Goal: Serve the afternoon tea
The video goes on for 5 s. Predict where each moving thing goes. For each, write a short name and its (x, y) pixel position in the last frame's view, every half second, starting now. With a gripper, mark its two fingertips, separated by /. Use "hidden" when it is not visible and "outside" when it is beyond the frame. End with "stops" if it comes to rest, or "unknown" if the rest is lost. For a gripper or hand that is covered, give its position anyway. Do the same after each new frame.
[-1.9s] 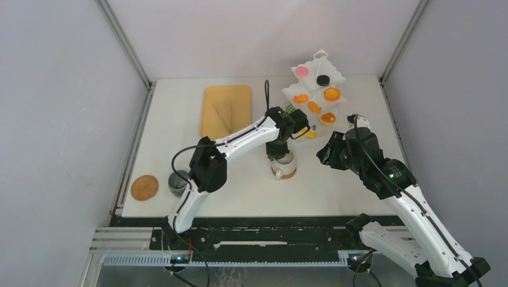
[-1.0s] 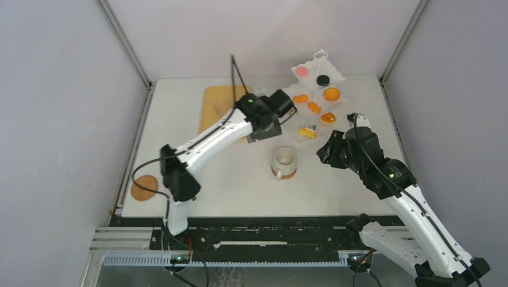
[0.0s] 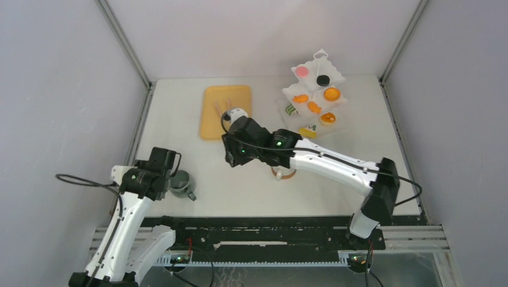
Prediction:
grey-green mug: (181, 184) (181, 184) (181, 184) (181, 184) (181, 184) (185, 184) (191, 184) (200, 182) (216, 170) (222, 164) (218, 162)
round woven coaster: hidden (144, 187) (144, 187) (144, 187) (144, 187) (148, 185) (156, 183) (165, 179) stops
left gripper: (150, 197)/(161, 197) (137, 194)/(149, 195) (140, 189)/(150, 189) (135, 187)/(145, 187) (134, 186)/(144, 186) (138, 184)/(148, 185) (145, 180)/(155, 183) (155, 176)/(165, 179) (169, 171)/(178, 174) (163, 167)/(172, 171) (158, 182)/(167, 184)
right gripper: (226, 159)/(233, 166) (198, 160)/(205, 166) (189, 162)/(196, 169) (184, 164)/(191, 170) (179, 168)/(186, 174) (185, 173)/(188, 178) (196, 174)/(196, 179) (207, 172)/(204, 176) (224, 162)/(220, 165) (231, 156)/(227, 159) (228, 155)/(224, 158)

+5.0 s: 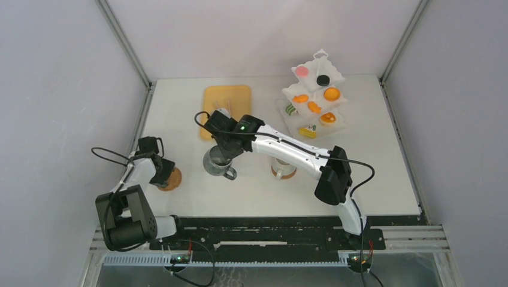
grey-green mug: (217, 162) (222, 160) (240, 155) (254, 150) (262, 147) (264, 146) (261, 143) (250, 150) (241, 159) stops
round woven coaster: (167, 178) (175, 171) (197, 167) (219, 164) (237, 165) (239, 165) stops
left gripper: (158, 183)/(167, 186) (164, 175)/(173, 178) (187, 170)/(195, 172) (209, 167)/(217, 169) (227, 167)/(235, 169) (227, 164)/(235, 164) (222, 158)/(230, 156) (202, 166)/(210, 163) (183, 175)/(191, 171) (176, 180)/(185, 176) (175, 182)/(184, 179)
right gripper: (228, 155)/(224, 158) (233, 152)/(229, 155) (251, 147)/(247, 150) (265, 144)/(261, 146) (274, 141)/(270, 143) (276, 139)/(272, 142) (273, 137)/(269, 139) (260, 143)/(256, 146) (248, 150)/(244, 153) stops

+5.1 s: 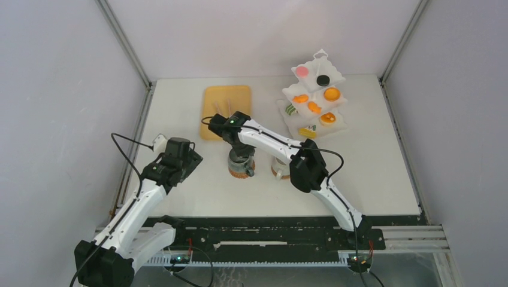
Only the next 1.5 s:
left gripper: (175, 183)/(184, 179) (175, 183)/(184, 179) (172, 181)/(181, 177) (164, 174)/(173, 171)
right gripper: (245, 152)/(241, 155) (246, 151)/(240, 155) (258, 141)/(253, 147) (288, 116)/(289, 126)

